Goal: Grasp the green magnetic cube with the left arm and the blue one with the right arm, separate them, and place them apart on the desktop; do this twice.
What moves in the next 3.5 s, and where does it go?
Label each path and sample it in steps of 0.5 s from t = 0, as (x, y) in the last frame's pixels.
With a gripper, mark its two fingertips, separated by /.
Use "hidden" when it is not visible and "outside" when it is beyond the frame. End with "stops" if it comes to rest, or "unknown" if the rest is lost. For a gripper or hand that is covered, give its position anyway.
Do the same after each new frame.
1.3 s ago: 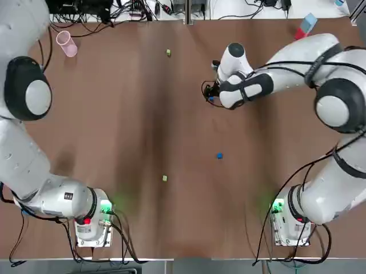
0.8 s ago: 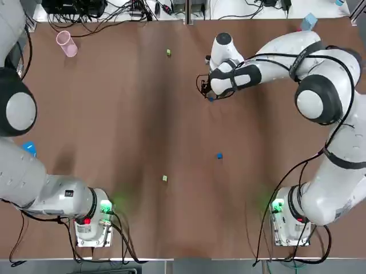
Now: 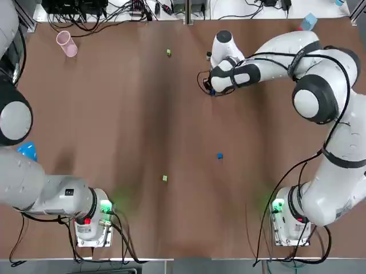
small blue cube: (212, 93) hidden hidden hidden hidden hidden (212, 45) (212, 45)
right gripper: (212, 95)/(213, 90) (212, 66)/(213, 60) (210, 51)/(212, 46) (211, 48)/(213, 43) (215, 44)/(218, 36) (230, 30)/(233, 21) (247, 13)/(249, 3) outside

